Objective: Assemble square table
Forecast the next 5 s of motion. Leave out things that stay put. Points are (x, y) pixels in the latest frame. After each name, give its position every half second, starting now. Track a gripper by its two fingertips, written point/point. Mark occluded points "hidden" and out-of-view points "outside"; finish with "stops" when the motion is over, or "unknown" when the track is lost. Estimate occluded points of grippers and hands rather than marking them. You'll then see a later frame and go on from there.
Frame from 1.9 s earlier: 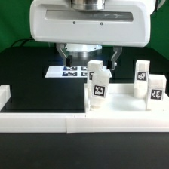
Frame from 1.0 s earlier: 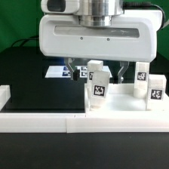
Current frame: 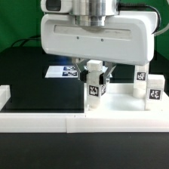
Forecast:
white table leg: (96, 90) (96, 90) (97, 91) (98, 91) stops
gripper: (87, 81)/(101, 83) (86, 81)/(93, 85) (86, 80)/(89, 85) (95, 79)/(91, 84) (96, 79)/(108, 88) (89, 82)/(117, 89) (94, 85)/(111, 89) (99, 85)/(105, 89) (102, 86)/(99, 89) (98, 85)/(99, 91) (97, 85)/(99, 91)

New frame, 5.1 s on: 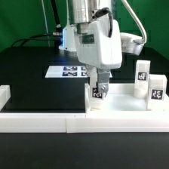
white table leg: (99, 92) (99, 90) (97, 89) (97, 89) (97, 89) (98, 90) (99, 91) (100, 91) stops
gripper: (97, 85)/(99, 91) (95, 86)/(100, 90) (90, 86)/(102, 88) (87, 87)/(101, 88) (79, 86)/(110, 89) (80, 86)/(109, 89) (87, 87)/(101, 88) (97, 87)/(95, 90) (103, 86)/(106, 92) (92, 87)/(119, 92) (89, 88)/(110, 91)

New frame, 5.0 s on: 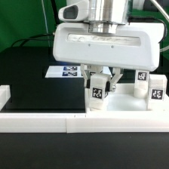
white table leg: (100, 92) (97, 92) (91, 92) (92, 92) (96, 92) (96, 92) (97, 92) (99, 93) (100, 93) (99, 93) (98, 93)
white square tabletop with attached legs: (127, 100) (127, 99) (125, 95) (125, 96) (123, 99) (123, 99) (124, 99) (125, 99) stops
gripper: (89, 88)/(110, 91) (91, 88)/(102, 91) (85, 89)/(88, 91) (85, 89)/(88, 92) (84, 88)/(90, 93) (83, 86)/(99, 92) (87, 87)/(119, 90) (84, 85)/(117, 85) (87, 88)/(121, 87) (91, 88)/(111, 88) (90, 88)/(103, 90)

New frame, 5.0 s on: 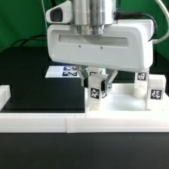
gripper: (90, 88)/(103, 90) (92, 87)/(96, 91) (95, 87)/(93, 91) (97, 86)/(95, 92) (96, 86)/(112, 91) (88, 89)/(114, 91) (94, 89)/(106, 91) (98, 88)/(102, 92) (102, 88)/(97, 93) (101, 87)/(93, 92) (111, 75)/(98, 83)

